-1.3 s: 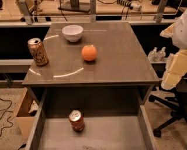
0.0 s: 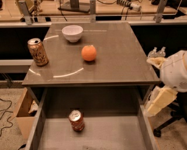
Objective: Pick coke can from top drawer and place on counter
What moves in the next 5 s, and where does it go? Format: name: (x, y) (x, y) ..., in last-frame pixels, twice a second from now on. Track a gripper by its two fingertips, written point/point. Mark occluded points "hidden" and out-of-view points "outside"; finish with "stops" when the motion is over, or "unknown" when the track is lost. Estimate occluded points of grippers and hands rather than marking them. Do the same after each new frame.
robot gripper: (147, 60)/(146, 115) (139, 69)/(136, 122) (131, 78)/(125, 130) (122, 86)/(114, 135) (112, 90)/(105, 137) (103, 93)/(95, 137) (94, 95)/(88, 138) (88, 97)/(82, 137) (79, 101)/(75, 131) (70, 106)/(69, 126) (69, 108)/(68, 125)

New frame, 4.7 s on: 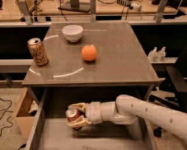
red coke can: (74, 118) (75, 119) (75, 120) (79, 121) (86, 115) (93, 102) (100, 81) (111, 66) (117, 54) (119, 55) (120, 57)
robot gripper: (69, 107)/(68, 125) (69, 108)/(68, 125) (70, 108)/(69, 126) (73, 109)/(71, 129) (80, 101)/(76, 124) (87, 87)/(82, 111) (96, 64)/(88, 87) (108, 49)/(99, 70) (116, 37)/(106, 57) (119, 40)/(109, 56) (121, 43)/(111, 57)

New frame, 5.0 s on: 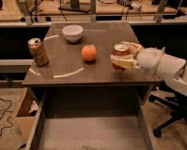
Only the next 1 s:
red coke can: (120, 57) (121, 60) (122, 62)
robot gripper: (121, 43)/(111, 57) (123, 47)/(112, 60) (124, 49)/(113, 61)

